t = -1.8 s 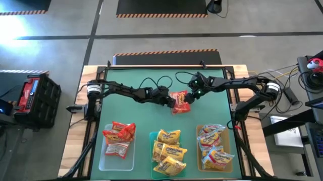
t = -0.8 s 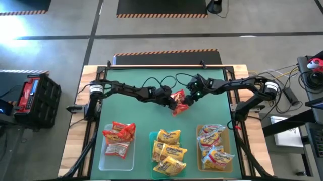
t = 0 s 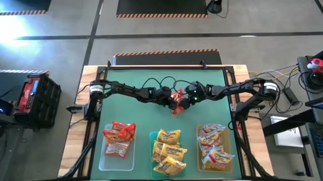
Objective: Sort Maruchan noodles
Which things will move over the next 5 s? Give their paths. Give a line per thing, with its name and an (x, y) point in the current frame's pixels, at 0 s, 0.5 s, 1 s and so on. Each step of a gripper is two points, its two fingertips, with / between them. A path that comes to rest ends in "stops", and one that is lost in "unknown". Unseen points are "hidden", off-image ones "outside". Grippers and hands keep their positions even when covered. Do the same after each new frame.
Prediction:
red Maruchan noodle packet: (177, 103) (177, 102) (176, 103) (176, 105) (175, 103) (174, 101) (173, 99) stops
robot's left gripper: (171, 103)/(175, 104) (172, 102)/(175, 104) (169, 100)/(172, 103) (168, 99)/(170, 103) (165, 104)/(167, 107) (160, 93)/(161, 98) (163, 90)/(163, 96) (164, 87)/(165, 95) (167, 91)/(167, 98) stops
robot's right gripper: (178, 105)/(182, 102) (179, 103)/(181, 101) (180, 103)/(181, 102) (178, 105)/(179, 104) (182, 106)/(182, 104) (177, 100)/(177, 99) (176, 98)/(176, 96) (177, 98)/(177, 97) (176, 96)/(176, 95) stops

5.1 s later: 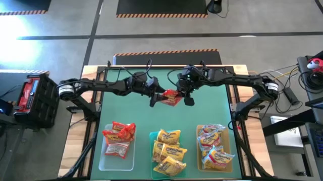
red Maruchan noodle packet: (171, 98) (171, 98) (168, 101) (160, 108) (150, 118) (139, 134) (128, 150) (122, 157) (120, 158) stops
robot's left gripper: (168, 93)/(168, 98) (167, 95)/(168, 98) (167, 96)/(167, 98) (159, 104)/(159, 107) (145, 114)/(145, 116) (130, 137)/(129, 140) (122, 151)/(121, 155) (119, 153)/(120, 157) (113, 148)/(116, 152) (116, 128)/(120, 132) (121, 111)/(125, 113)
robot's right gripper: (175, 96)/(174, 95) (177, 97)/(177, 94) (185, 94)/(184, 89) (197, 96)/(196, 92) (198, 93)/(198, 89) (199, 93)/(199, 89) (198, 95)/(199, 92) (197, 98)/(197, 96) (197, 95)/(198, 92) (200, 90)/(201, 87) (208, 88)/(209, 85)

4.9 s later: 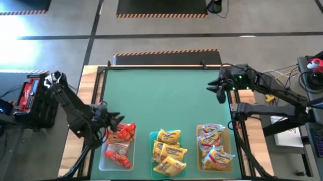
robot's left gripper: (120, 114)/(124, 117) (120, 99)/(123, 102) (117, 95)/(120, 97) (117, 94)/(121, 97) (121, 99)/(124, 101) (127, 108)/(131, 112) (129, 107)/(132, 113) (133, 92)/(135, 98) (123, 81)/(126, 86) (123, 84)/(125, 89) (122, 85)/(124, 89)
robot's right gripper: (206, 88)/(207, 85) (210, 87)/(211, 84) (208, 81)/(210, 79) (205, 84)/(207, 82) (205, 87)/(207, 85) stops

